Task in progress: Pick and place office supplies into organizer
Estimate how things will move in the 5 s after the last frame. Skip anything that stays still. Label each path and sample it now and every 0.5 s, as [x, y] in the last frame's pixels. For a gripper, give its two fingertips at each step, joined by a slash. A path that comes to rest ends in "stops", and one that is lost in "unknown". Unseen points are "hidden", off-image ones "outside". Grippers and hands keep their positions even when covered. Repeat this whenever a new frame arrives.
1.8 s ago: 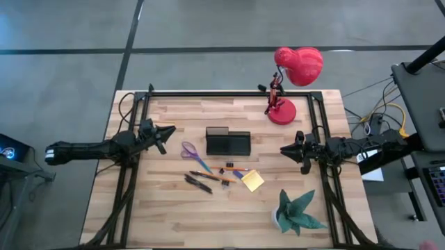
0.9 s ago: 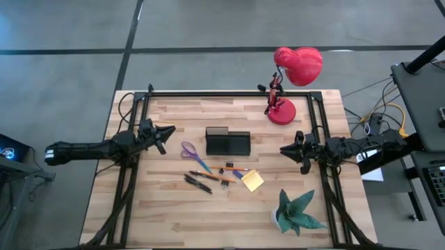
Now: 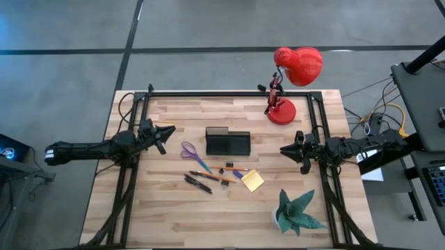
yellow sticky note pad: [252, 181] [252, 181] [252, 181] [252, 181] [252, 181] [252, 181] [252, 181] [252, 181] [252, 181] [253, 181] [248, 168]
robot's right gripper: [279, 152]/[279, 149] [281, 137]/[281, 137] [270, 148]/[270, 146] [273, 142]/[274, 139] [276, 143]/[277, 141] [264, 153]/[264, 150] [262, 168]/[259, 162] [261, 175]/[256, 169] [253, 176]/[250, 170] [253, 176]/[251, 172] [250, 169]/[250, 169]

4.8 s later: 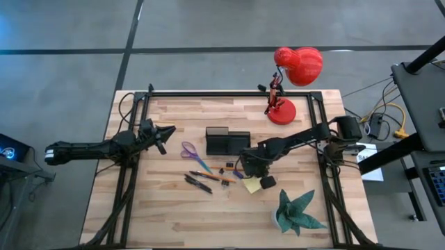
yellow sticky note pad: [253, 182] [241, 147] [240, 147] [238, 147] [237, 147] [237, 147] [237, 147] hidden [237, 147] stops
robot's right gripper: [255, 176]/[254, 176] [246, 142]/[246, 142] [241, 139]/[241, 139] [241, 143]/[241, 137] [238, 163]/[232, 158] [229, 165]/[223, 162] [232, 160]/[229, 156] [228, 167]/[232, 164] [229, 157]/[234, 157] stops

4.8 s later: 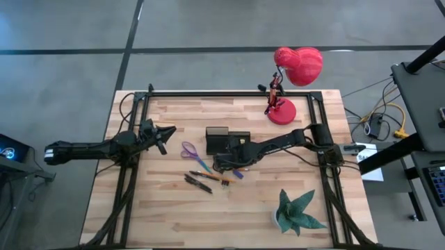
robot's right gripper: [227, 158]/[234, 157] [228, 159]/[233, 158] [230, 159]/[231, 159] [218, 157]/[218, 157] [215, 138]/[215, 138] [220, 158]/[221, 157] [223, 178]/[224, 168] [223, 176]/[227, 167] [224, 173]/[226, 169] [225, 174]/[225, 173] [222, 169]/[222, 169]

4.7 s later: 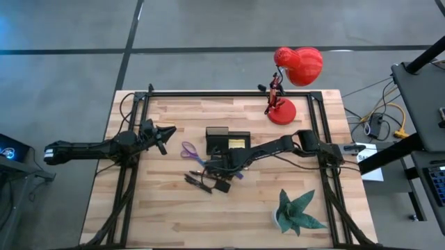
robot's right gripper: [225, 173]/[225, 173] [217, 160]/[217, 160] [216, 147]/[216, 147] [219, 148]/[219, 148] [225, 150]/[225, 150] [218, 146]/[219, 143] [212, 157]/[210, 148] [225, 171]/[227, 163] [230, 174]/[233, 167] [214, 157]/[219, 154] [233, 173]/[237, 168]

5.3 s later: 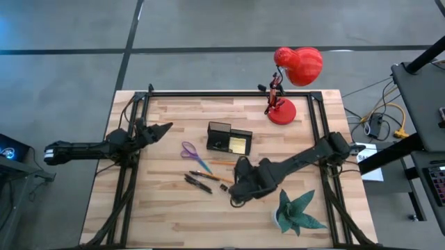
robot's left gripper: [174, 125]/[173, 125] [187, 142]/[187, 143] [203, 157]/[203, 157] [213, 163]/[213, 163] [212, 161]/[212, 161] [212, 158]/[212, 158] [210, 161]/[210, 161] stops
robot's right gripper: [244, 178]/[248, 175] [260, 169]/[261, 168] [257, 161]/[258, 161] [257, 159]/[258, 158] [254, 153]/[254, 152] [253, 149]/[254, 148] stops

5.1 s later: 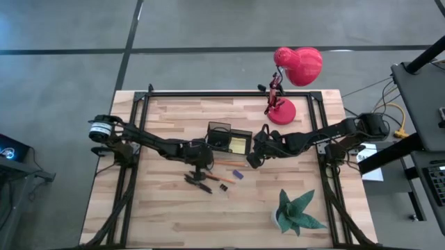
orange pencil: [229, 163] [229, 163] [229, 163] [231, 161] [232, 158] [232, 158] [232, 158] [232, 158] [232, 157] [233, 155] [235, 141]
robot's left gripper: [211, 163]/[211, 163] [209, 160]/[209, 160] [210, 162]/[210, 162] [210, 159]/[210, 159] [213, 161]/[213, 161] [213, 162]/[213, 162] [213, 162]/[213, 162] [213, 162]/[213, 162] [213, 161]/[213, 161] [216, 159]/[216, 159] [211, 152]/[211, 152]
robot's right gripper: [253, 148]/[254, 147] [254, 148]/[254, 147] [254, 146]/[255, 146] [253, 150]/[253, 150] [250, 164]/[251, 158] [252, 160]/[252, 154] [252, 155]/[252, 150] [251, 157]/[251, 151] [250, 156]/[250, 153] [251, 157]/[251, 156] [256, 141]/[256, 141]

